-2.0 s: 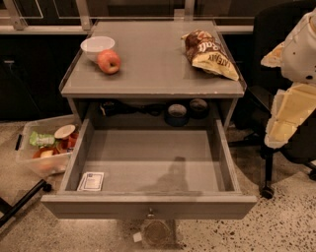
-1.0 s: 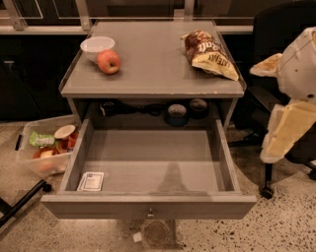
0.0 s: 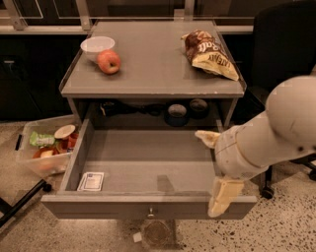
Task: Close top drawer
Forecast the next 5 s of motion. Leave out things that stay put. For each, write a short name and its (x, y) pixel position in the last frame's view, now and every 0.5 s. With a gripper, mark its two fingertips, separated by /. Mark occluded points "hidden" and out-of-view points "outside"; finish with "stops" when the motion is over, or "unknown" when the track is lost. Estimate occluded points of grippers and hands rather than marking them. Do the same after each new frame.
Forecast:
gray top drawer: (151, 163) (151, 163) (151, 163) (151, 163) (151, 163) (151, 163) (151, 162) (151, 152) (151, 142) stops
robot gripper: (196, 133)/(212, 215) (195, 132)/(209, 211) (189, 133)/(203, 211) (176, 141)/(189, 213) (162, 149)/(175, 214) (160, 150)/(171, 212) (161, 150)/(170, 207) (162, 155)/(167, 188) (160, 156)/(161, 167) (158, 156)/(159, 165) (154, 157)/(155, 163)

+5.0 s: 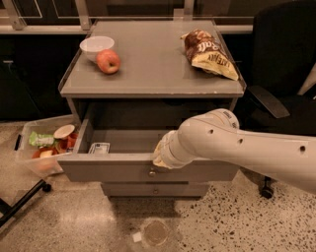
gray top drawer: (151, 140) (151, 140) (151, 140) (151, 140) (151, 140) (151, 138) (152, 135) (152, 134) (152, 131) (152, 128) (152, 127)
robot gripper: (154, 157)/(155, 163) (152, 155)/(153, 160) (151, 152)/(152, 157) (158, 155)/(158, 160) (160, 159)/(160, 164) (155, 162)/(155, 167) (152, 159)/(152, 164) (151, 154)/(151, 166) (150, 141)/(150, 171) (149, 127)/(149, 176) (154, 130)/(153, 175)

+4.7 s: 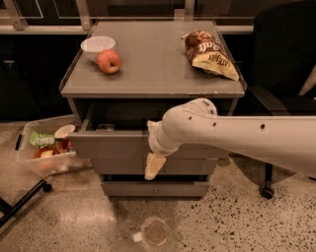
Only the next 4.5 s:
gray top drawer: (152, 127) (152, 127) (152, 127) (152, 127) (152, 127) (152, 124) (153, 122) (153, 120) stops
robot gripper: (149, 123)/(149, 178) (157, 133)/(155, 173) (164, 144)/(161, 169) (163, 153)/(162, 159) (159, 145)/(159, 150) (161, 141)/(161, 145) (163, 135)/(163, 139) (163, 128)/(163, 132) (161, 126)/(161, 129) (159, 125)/(159, 129)

